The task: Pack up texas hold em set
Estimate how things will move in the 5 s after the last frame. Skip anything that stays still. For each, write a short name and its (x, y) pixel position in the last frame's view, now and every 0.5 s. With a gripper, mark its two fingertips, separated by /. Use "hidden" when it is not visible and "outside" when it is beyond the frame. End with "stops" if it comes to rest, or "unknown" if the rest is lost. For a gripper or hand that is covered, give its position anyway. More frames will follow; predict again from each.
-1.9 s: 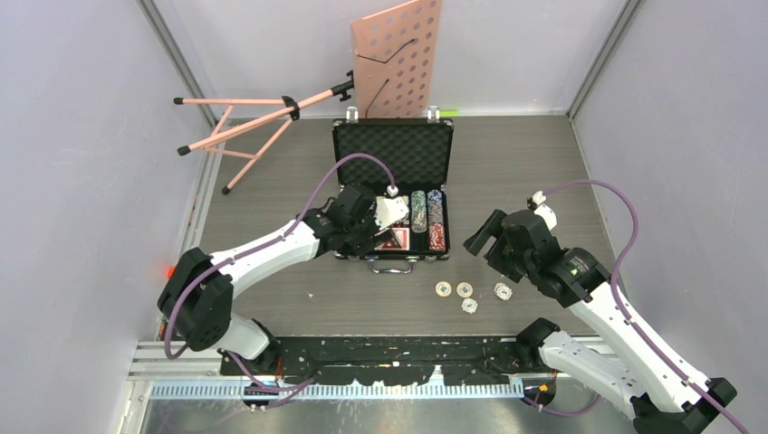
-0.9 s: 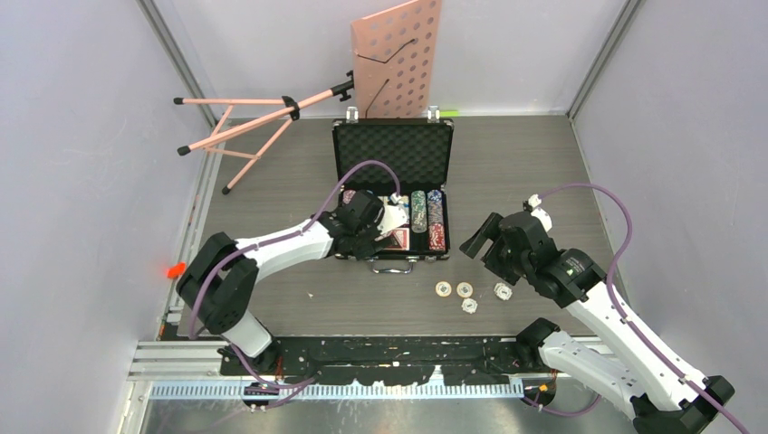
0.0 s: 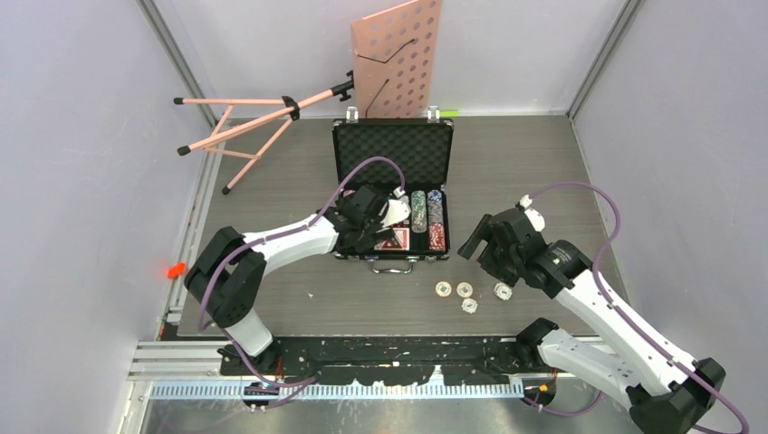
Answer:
white poker chip: (469, 306) (469, 306) (469, 306) (469, 306) (469, 306) (469, 306) (464, 299) hidden hidden (395, 299) (388, 329)
robot's left gripper: (349, 205)/(364, 234) (348, 204)/(365, 234) (323, 212)/(355, 232) (316, 235)/(350, 248) (318, 236)/(352, 249) (324, 241)/(357, 253) (346, 247)/(376, 254) (399, 254)/(419, 254) (412, 261)/(427, 259) (415, 266)/(426, 263) (387, 266)/(408, 268)
robot's right gripper: (461, 251)/(489, 269) (458, 258)/(490, 274) (458, 283)/(486, 290) (456, 301)/(481, 307) (462, 303)/(482, 307) (463, 303)/(478, 307) (459, 295)/(474, 298) (437, 279)/(450, 280) (423, 272)/(435, 270) (422, 271)/(427, 270) (426, 272)/(448, 270)

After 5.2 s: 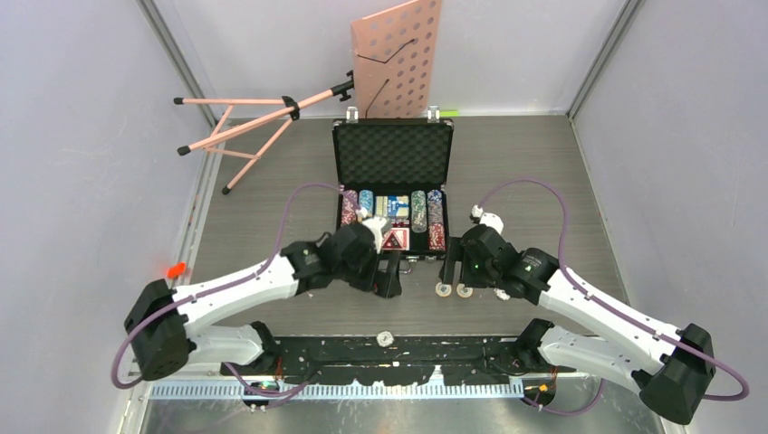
white poker chip: (385, 339) (385, 339) hidden hidden hidden hidden (476, 350) (473, 349) (473, 349) hidden hidden
robot's left gripper: (371, 280)/(400, 290) (362, 316)/(391, 334) (372, 330)/(398, 342) (379, 332)/(402, 340) (376, 337)/(395, 341) (379, 336)/(392, 339) (388, 319)/(391, 321) (387, 301)/(408, 319) (437, 324)/(455, 344) (471, 353)/(472, 354) (483, 359)/(483, 360)
robot's right gripper: (442, 274)/(472, 277) (453, 275)/(484, 282) (455, 275)/(486, 282) (454, 276)/(485, 283) (451, 278)/(481, 284) (442, 285)/(470, 288) (422, 293)/(432, 293) (440, 283)/(469, 287) (489, 282)/(514, 297) (531, 262)/(550, 279) (534, 262)/(553, 279)

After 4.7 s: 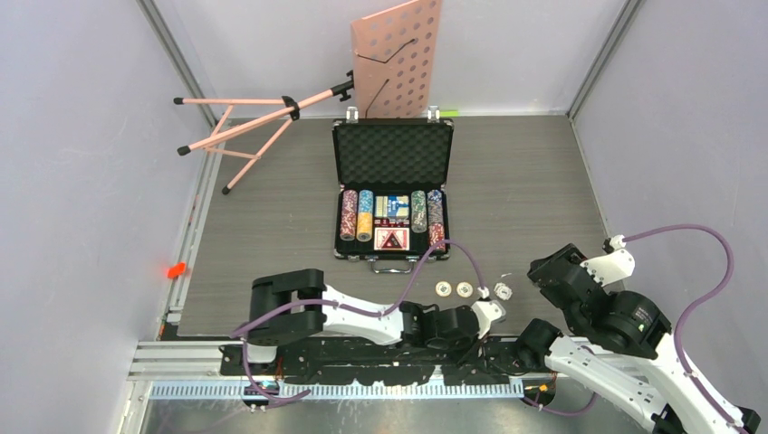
white poker chip: (503, 291) (503, 291) (503, 291) (503, 291) (503, 291) (502, 291) (501, 291) (499, 288) (490, 276) (476, 262) (467, 255)
robot's left gripper: (477, 357)/(478, 357) (479, 349)/(479, 349) (453, 317)/(454, 318) (410, 298)/(429, 313) (369, 281)/(391, 294) (366, 280)/(389, 293) (365, 281)/(387, 294) (363, 280)/(385, 293) (360, 278)/(382, 290) (386, 276)/(412, 290) (433, 249)/(451, 251)
robot's right gripper: (534, 262)/(552, 279) (534, 262)/(553, 279) (524, 261)/(546, 279) (491, 278)/(518, 297) (488, 279)/(511, 304) (493, 282)/(513, 308) (496, 281)/(511, 300) (497, 281)/(506, 294) (484, 274)/(493, 287) (476, 256)/(485, 269) (462, 247)/(472, 260)

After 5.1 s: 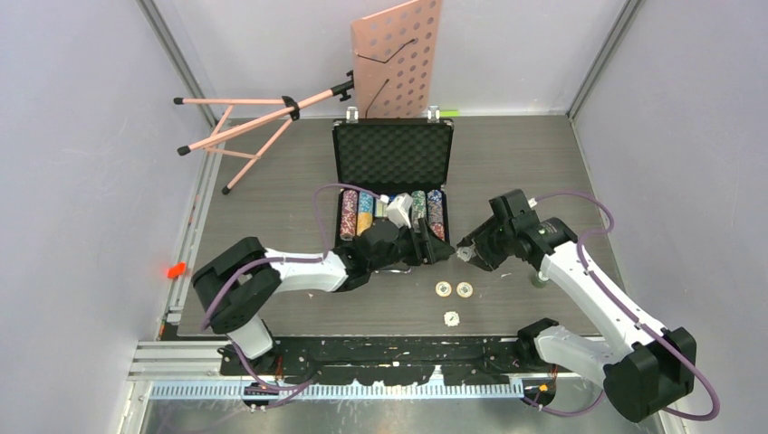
white poker chip: (464, 253) (464, 252) (457, 250) (431, 248) (421, 250) (421, 240) hidden (418, 237) stops
robot's left gripper: (438, 249)/(454, 248) (455, 251)/(463, 250) (459, 250)/(460, 250) (430, 252)/(430, 252) (416, 249)/(417, 250) (420, 235)/(421, 236) (417, 236)/(418, 238) (415, 226)/(418, 233) (412, 221)/(418, 233) (417, 227)/(417, 228) (419, 241)/(419, 242)
robot's right gripper: (460, 246)/(470, 260) (459, 246)/(468, 260) (459, 232)/(480, 257) (446, 236)/(459, 240) (440, 235)/(451, 234) (473, 234)/(486, 235) (496, 237)/(511, 241) (496, 238)/(510, 243) (489, 241)/(504, 246) stops

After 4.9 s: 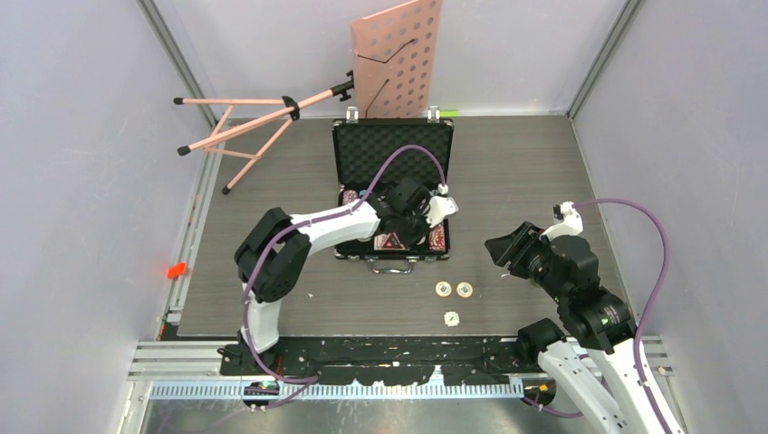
robot's left gripper: (419, 240)/(419, 240) (417, 240)/(418, 240) (417, 235)/(417, 236) (409, 229)/(413, 235) (363, 231)/(388, 252) (336, 247)/(368, 262) (336, 247)/(368, 262) (340, 251)/(371, 266) (354, 264)/(384, 276) stops
robot's right gripper: (487, 241)/(502, 247) (487, 241)/(502, 247) (487, 242)/(503, 247) (479, 259)/(510, 273) (443, 293)/(479, 297) (442, 318)/(471, 323) (440, 317)/(462, 321) (439, 311)/(449, 312) (436, 304)/(461, 306) (438, 315)/(460, 316) (440, 314)/(455, 315)

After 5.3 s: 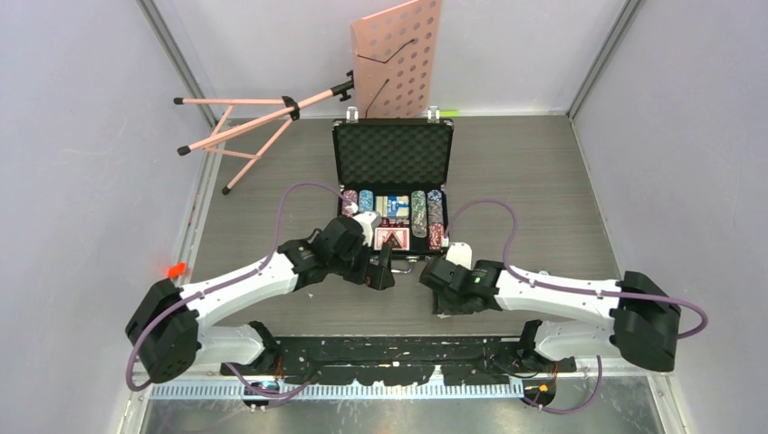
white poker chip: (444, 312) hidden (363, 294) hidden hidden hidden (348, 295) hidden hidden (348, 297) (353, 300)
robot's left gripper: (364, 272)/(393, 281) (398, 265)/(422, 269) (400, 262)/(423, 263) (338, 284)/(372, 295) (333, 290)/(366, 299) (340, 287)/(364, 292) (337, 290)/(361, 294) (331, 295)/(355, 302) (339, 295)/(355, 300) (343, 290)/(356, 295) (348, 293)/(360, 298)
robot's right gripper: (437, 308)/(452, 307) (429, 289)/(443, 287) (428, 287)/(438, 284) (434, 282)/(451, 280) (434, 280)/(451, 278) (438, 282)/(454, 281) (438, 284)/(455, 283) (438, 286)/(455, 285) (438, 287)/(454, 286) (436, 289)/(452, 288) (432, 294)/(449, 293)

